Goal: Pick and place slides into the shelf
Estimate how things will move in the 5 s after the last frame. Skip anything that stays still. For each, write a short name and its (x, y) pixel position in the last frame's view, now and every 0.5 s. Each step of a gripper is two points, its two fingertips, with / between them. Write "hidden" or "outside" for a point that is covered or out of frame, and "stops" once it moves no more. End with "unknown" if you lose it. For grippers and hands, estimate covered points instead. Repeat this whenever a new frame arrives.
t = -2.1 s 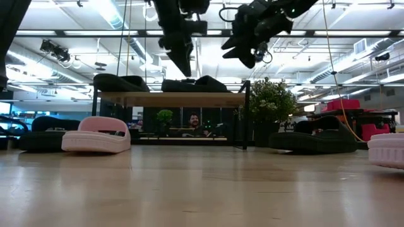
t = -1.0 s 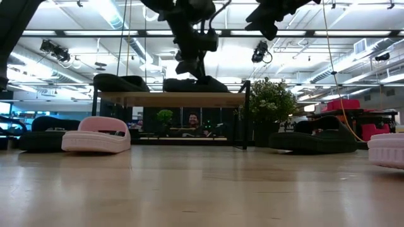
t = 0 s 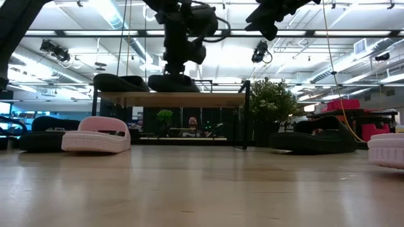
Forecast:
black slide sandal: (174, 84) (161, 85) (152, 86) stops
robot's left gripper: (175, 79)/(175, 80) (151, 82)/(151, 82) (150, 78)/(150, 82) (147, 71)/(144, 78) (159, 59)/(155, 68) (182, 52)/(179, 59) (245, 30)/(244, 33) (262, 43)/(261, 48) (260, 47)/(261, 51) (258, 49)/(259, 53) (258, 49)/(258, 54)
robot's right gripper: (245, 21)/(244, 29) (246, 22)/(245, 31) (246, 23)/(245, 31) (247, 23)/(246, 31) (256, 37)/(253, 47) (308, 31)/(301, 53) outside outside outside outside outside

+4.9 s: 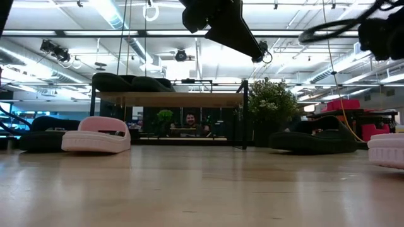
pink slide sandal: (393, 151) (401, 150) (401, 150) (401, 150) (401, 150) (401, 150) (401, 146) (401, 131) hidden (346, 54) (300, 54)
robot's left gripper: (258, 49)/(258, 54) (258, 49)/(258, 54) (258, 49)/(258, 54) (257, 50)/(258, 54) (255, 53)/(256, 57) (255, 54)/(256, 58) (250, 59)/(250, 64) (249, 62)/(249, 66) (230, 70)/(226, 78) (178, 76)/(173, 86) (167, 57)/(161, 69)
robot's right gripper: outside outside outside outside outside outside outside outside outside (332, 59)/(332, 59) (259, 49)/(259, 49)

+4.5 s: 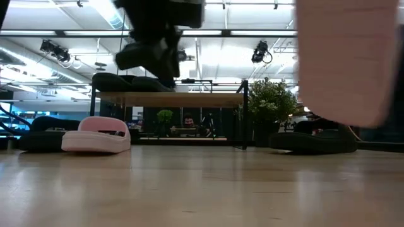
pink slide sandal: (346, 54) (300, 54) (254, 53) (227, 51) (228, 48) (230, 44) (232, 42) (236, 40) (238, 50) (213, 72) (210, 47)
robot's left gripper: (178, 76)/(173, 86) (167, 57)/(161, 69) (175, 19)/(174, 34) outside/(186, 7) outside outside/(232, 9) outside/(240, 1) (243, 1)/(244, 6) (243, 8)/(244, 12) (223, 30)/(222, 34) (220, 1)/(219, 8)
robot's right gripper: (332, 59)/(332, 59) (259, 49)/(259, 49) (236, 60)/(236, 60) (223, 58)/(223, 58) (221, 58)/(221, 58) (220, 54)/(220, 54) (217, 52)/(217, 52) (217, 52)/(217, 52) (223, 36)/(224, 35) outside outside

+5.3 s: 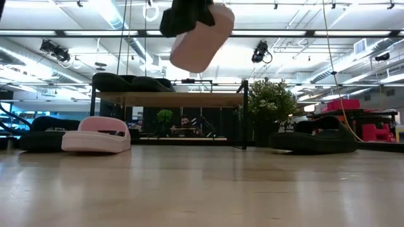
pink slide sandal: (201, 38) (200, 69) (196, 78) (195, 82) (195, 82) (193, 83) (191, 84) stops
robot's left gripper: (214, 16)/(213, 22) (214, 51)/(214, 56) (198, 66)/(199, 76) (192, 65)/(193, 72) (228, 54)/(228, 54) (228, 73)/(228, 73) (204, 84)/(204, 84) (192, 89)/(192, 89) (167, 71)/(167, 71) (112, 32)/(112, 32) outside
robot's right gripper: outside outside outside outside outside outside outside outside outside outside/(217, 5) (126, 79)/(128, 79)

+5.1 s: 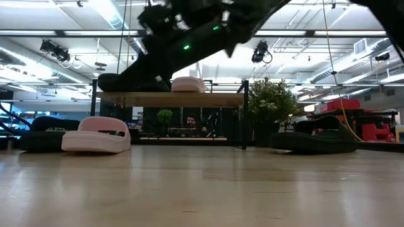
pink slide sandal: (98, 136) (98, 136) (102, 136) (102, 136) (100, 136) (97, 137) (106, 129) (122, 137) (122, 137) (142, 110) (176, 63)
black slide sandal: (53, 136) (53, 136) (53, 136) (53, 136) (52, 136) (52, 136) (45, 136) stops
robot's right gripper: (113, 80)/(116, 80) (109, 116)/(112, 110) (118, 123)/(120, 117) (118, 124)/(120, 118) (119, 121)/(120, 117) (109, 122)/(109, 121) (113, 110)/(113, 110) (115, 106)/(115, 98) (111, 112)/(112, 103) (121, 122)/(121, 115) (141, 106)/(142, 106)

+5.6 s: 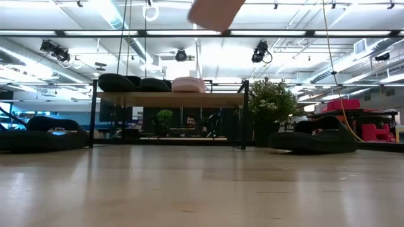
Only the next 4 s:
pink slide sandal: (217, 8) (220, 43) (223, 78) (224, 85) stops
robot's left gripper: outside outside outside outside outside outside outside outside (80, 56)/(80, 56)
robot's right gripper: outside (229, 45)/(230, 45) (225, 81)/(225, 80) (222, 75)/(224, 72) (225, 74)/(229, 71) (220, 70)/(223, 66) (227, 62)/(229, 59) (257, 40)/(259, 39) (298, 68)/(299, 65)

